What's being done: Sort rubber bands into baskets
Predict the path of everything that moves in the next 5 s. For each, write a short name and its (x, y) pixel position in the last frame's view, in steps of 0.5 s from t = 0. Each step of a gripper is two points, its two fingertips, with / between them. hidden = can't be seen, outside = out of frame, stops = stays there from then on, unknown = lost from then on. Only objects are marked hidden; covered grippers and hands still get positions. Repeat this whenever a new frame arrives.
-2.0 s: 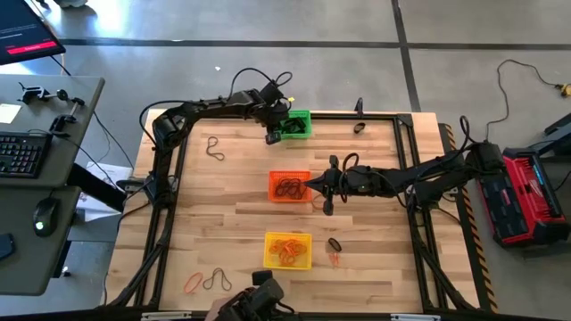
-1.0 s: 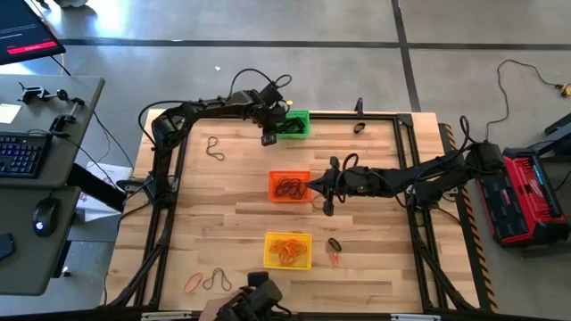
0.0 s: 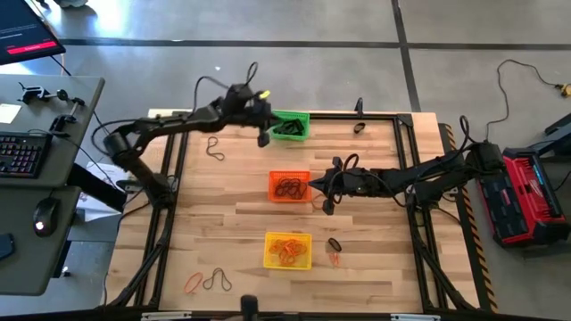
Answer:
robot's left gripper: (284, 120)/(284, 120) (267, 152)/(267, 152) (256, 188)/(256, 188) (234, 234)/(234, 234) (198, 263)/(198, 263) (186, 270)/(186, 272) (189, 274)/(190, 279) (194, 274)/(196, 279) (196, 272)/(196, 272) (207, 255)/(207, 255) (242, 220)/(242, 220)
robot's right gripper: (309, 184)/(309, 184) (308, 184)/(308, 184) (309, 184)/(309, 184) (309, 184)/(309, 184) (310, 185)/(310, 185) (310, 185)/(310, 185) (311, 186)/(311, 186) (311, 186)/(311, 186) (310, 190)/(310, 190) (307, 196)/(307, 196) (308, 202)/(308, 202)

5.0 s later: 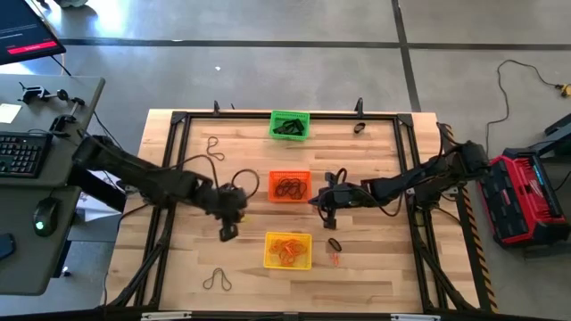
robot's left gripper: (242, 220)/(242, 220) (275, 222)/(275, 222) (287, 238)/(287, 238) (285, 245)/(285, 246) (288, 224)/(285, 231) (274, 194)/(273, 201) (232, 156)/(236, 161) (220, 154)/(225, 160) (217, 156)/(222, 161) (221, 155)/(221, 155) (240, 145)/(240, 146)

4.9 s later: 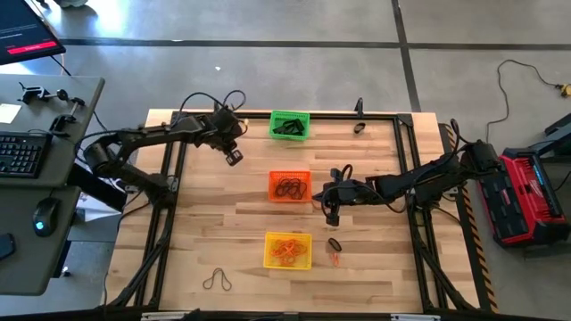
thin dark rubber band: hidden (253, 156) (265, 165) (278, 175) (284, 181) (291, 186) stops
robot's left gripper: (235, 146)/(235, 147) (251, 146)/(251, 146) (268, 155)/(268, 155) (281, 165)/(281, 165) (286, 171)/(286, 171) (290, 180)/(290, 180) (291, 181)/(291, 185) (303, 182)/(302, 189) (310, 178)/(310, 186) (301, 182)/(301, 190) (287, 174)/(287, 183)
robot's right gripper: (312, 198)/(312, 198) (317, 192)/(317, 192) (322, 186)/(322, 186) (322, 186)/(322, 186) (322, 186)/(322, 186) (322, 186)/(322, 186) (322, 186)/(322, 186) (322, 186)/(322, 186) (322, 183)/(322, 183) (327, 169)/(327, 168) (339, 145)/(344, 142)

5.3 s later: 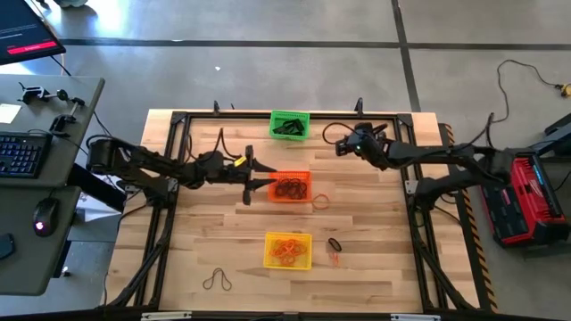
robot's left gripper: (277, 171)/(277, 179) (276, 171)/(276, 180) (276, 171)/(276, 179) (276, 172)/(276, 180) (276, 173)/(276, 180) (276, 168)/(276, 176) (273, 162)/(273, 170) (260, 163)/(261, 170) stops
robot's right gripper: (345, 136)/(355, 134) (351, 132)/(363, 133) (350, 127)/(361, 128) (351, 125)/(361, 126) (355, 130)/(356, 129) (348, 137)/(348, 137) (340, 132)/(340, 132) (316, 127)/(316, 127) (300, 124)/(300, 124) (293, 132)/(293, 132) (299, 128)/(299, 128)

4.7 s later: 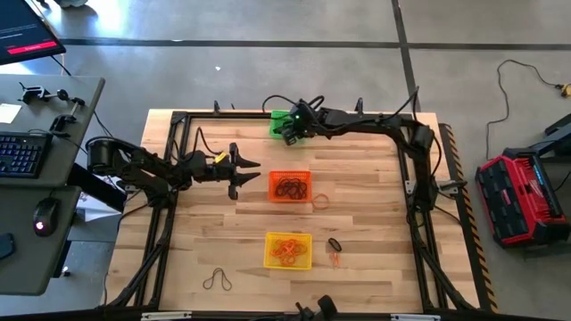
robot's left gripper: (261, 166)/(261, 173) (261, 166)/(261, 173) (261, 165)/(261, 173) (261, 165)/(261, 173) (261, 166)/(261, 174) (261, 166)/(261, 173) (261, 165)/(261, 172) (265, 167)/(265, 173) (266, 173)/(266, 173) (266, 179)/(266, 179) (266, 183)/(266, 183)
robot's right gripper: (296, 130)/(296, 130) (299, 128)/(299, 128) (298, 130)/(301, 129) (296, 126)/(299, 123) (285, 125)/(285, 125) (283, 130)/(283, 130) (284, 136)/(284, 136) (298, 153)/(298, 153) (301, 160)/(301, 160) (309, 177)/(309, 177) (317, 212)/(317, 207)

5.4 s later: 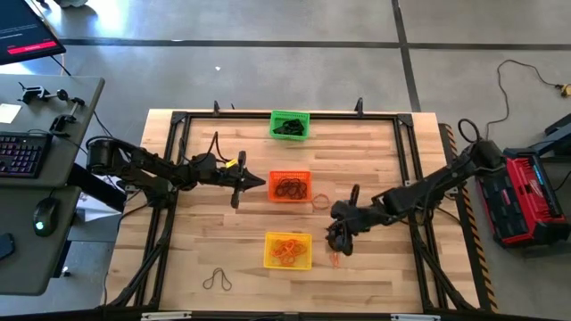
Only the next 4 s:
twisted orange rubber band: (335, 259) (335, 259) hidden hidden hidden (304, 246) (297, 247) (290, 249) (288, 251)
robot's right gripper: (325, 237)/(327, 230) (338, 257)/(342, 253) (334, 263)/(338, 259) (332, 258)/(337, 254) (327, 256)/(327, 255) (307, 244)/(307, 244) (300, 244)/(300, 244) (290, 250)/(290, 250) (290, 248)/(290, 248)

